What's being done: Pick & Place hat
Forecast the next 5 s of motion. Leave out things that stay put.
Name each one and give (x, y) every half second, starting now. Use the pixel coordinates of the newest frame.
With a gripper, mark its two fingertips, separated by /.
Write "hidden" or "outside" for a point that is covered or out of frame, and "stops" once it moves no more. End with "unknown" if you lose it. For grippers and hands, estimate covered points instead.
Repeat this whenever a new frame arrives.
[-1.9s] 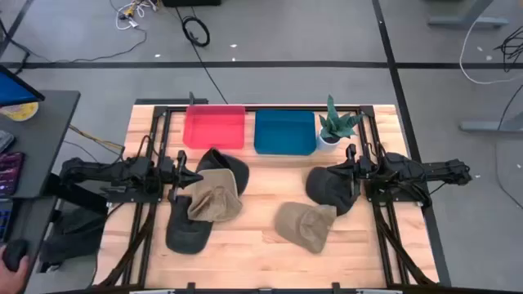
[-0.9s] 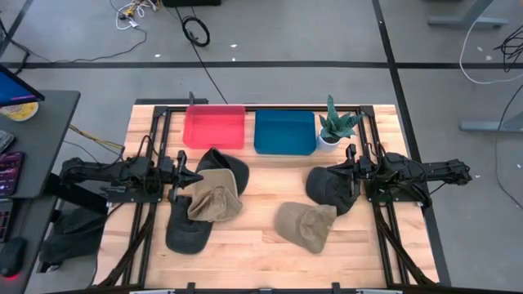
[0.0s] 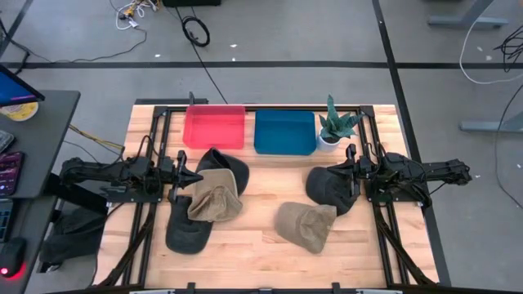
robot's left gripper: (203, 178)/(203, 178) (204, 174)/(204, 175) (204, 169)/(204, 170) (180, 132)/(181, 132) (175, 109)/(175, 109) (199, 109)/(199, 110) (199, 118)/(206, 121) (205, 125)/(211, 129) (211, 134)/(218, 139) (196, 156)/(207, 160) (192, 171)/(204, 175)
robot's right gripper: (327, 170)/(327, 170) (327, 169)/(327, 169) (326, 169)/(326, 168) (329, 154)/(329, 154) (345, 120)/(345, 119) (361, 99)/(361, 99) (351, 107)/(352, 105) (342, 113)/(344, 109) (336, 115)/(338, 112) (331, 120)/(333, 116) (329, 122)/(331, 118)

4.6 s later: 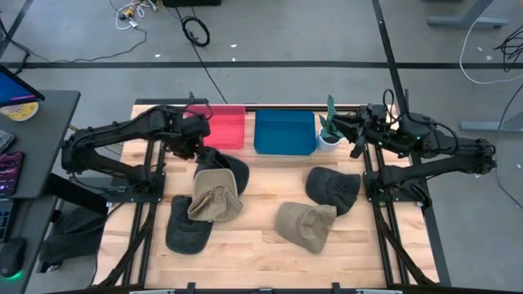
tan baseball cap: (215, 196) (216, 196) (216, 196) (218, 196) (222, 187) (230, 149) (241, 120) (250, 119) (259, 118) (267, 118) (277, 124)
robot's left gripper: (195, 158)/(207, 162) (193, 173)/(205, 177) (195, 183)/(206, 186) (202, 186)/(203, 186) (211, 176)/(211, 177) (212, 135)/(212, 136) (222, 110)/(222, 110) (231, 93)/(232, 94) (231, 98)/(232, 99) (232, 98)/(232, 99) (243, 106)/(243, 107)
robot's right gripper: (330, 121)/(332, 117) (329, 122)/(331, 118) (329, 122)/(331, 118) (327, 122)/(329, 119) (327, 123)/(329, 119) (328, 120)/(330, 116) (331, 113)/(333, 110) (318, 118)/(318, 116) (309, 112)/(300, 117) (306, 102)/(287, 115) (313, 99)/(290, 110)

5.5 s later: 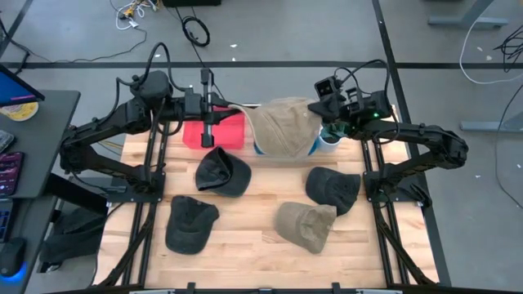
tan baseball cap: (282, 127) (280, 120) (286, 119) (299, 122) (292, 121) (286, 119) (283, 120) (281, 121) (281, 124) (283, 131) (283, 133)
robot's left gripper: (244, 108)/(244, 109) (240, 96)/(242, 105) (234, 100)/(238, 111) (230, 102)/(234, 112) stops
robot's right gripper: (309, 107)/(304, 109) (306, 105)/(306, 106) (302, 109)/(302, 109) (300, 106)/(300, 106) (294, 105)/(294, 105) (282, 108)/(282, 108) (275, 104)/(275, 104) (273, 108)/(273, 108) (274, 114)/(274, 114) (276, 118)/(276, 118) (278, 120)/(278, 120)

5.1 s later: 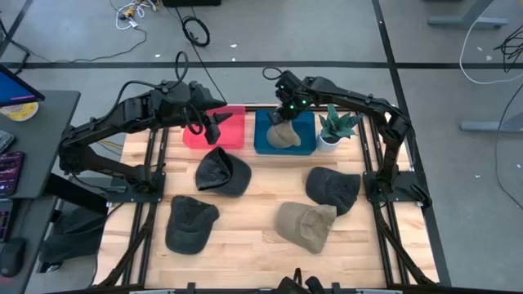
robot's left gripper: (228, 104)/(232, 114) (228, 104)/(232, 114) (228, 104)/(232, 114) (228, 104)/(232, 114) (228, 103)/(232, 114) (228, 104)/(232, 114) (228, 104)/(232, 114) (228, 103)/(232, 114) (228, 104)/(232, 114) (238, 110)/(242, 120) (244, 115)/(248, 125)
robot's right gripper: (278, 121)/(278, 121) (275, 124)/(275, 124) (278, 120)/(278, 120) (285, 130)/(285, 130) (296, 127)/(296, 127) (299, 128)/(299, 128) (298, 134)/(304, 128) (293, 125)/(305, 113) (314, 144)/(316, 134) (336, 174)/(336, 173) (347, 210)/(353, 206)

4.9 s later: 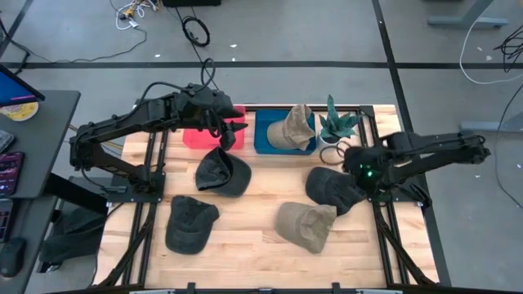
tan baseball cap: (305, 226) (305, 226) (305, 226) (305, 226) (304, 226) (313, 222) (323, 209) (311, 177) (314, 167) (315, 163) (316, 158)
robot's left gripper: (244, 115)/(248, 125) (245, 114)/(248, 124) (247, 112)/(250, 122) (249, 114)/(252, 124) (251, 114)/(253, 124) (252, 113)/(254, 124) (252, 112)/(254, 123) (251, 109)/(254, 119) (258, 125)/(262, 126) (275, 144)/(279, 141) (282, 140)/(285, 135)
robot's right gripper: (352, 205)/(355, 202) (331, 219)/(344, 217) (328, 229)/(341, 227) (321, 223)/(334, 222) (323, 227)/(326, 227) (324, 228)/(325, 228) (324, 201)/(325, 201) (329, 165)/(328, 165) (336, 151)/(335, 150) (337, 151)/(337, 150) (345, 144)/(344, 144)

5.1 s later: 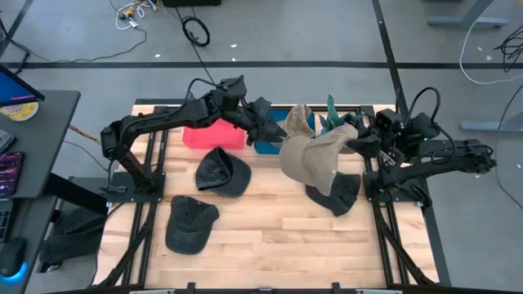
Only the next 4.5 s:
tan baseball cap: (316, 157) (313, 153) (309, 149) (304, 145) (298, 129) (284, 123) (279, 116) (287, 119) (291, 125) (290, 127)
robot's left gripper: (282, 140)/(285, 135) (284, 144)/(287, 139) (287, 140)/(288, 135) (287, 135)/(287, 135) (279, 114)/(279, 114) (269, 115)/(269, 115) (257, 109)/(258, 109) (276, 121)/(277, 121) (283, 125)/(283, 125) (278, 125)/(278, 125)
robot's right gripper: (346, 142)/(346, 141) (343, 135)/(342, 134) (337, 134)/(336, 134) (331, 138)/(328, 136) (348, 148)/(333, 140) (354, 139)/(344, 133) (348, 139)/(340, 133) (345, 139)/(337, 133) (345, 137)/(337, 132) (340, 137)/(333, 132)

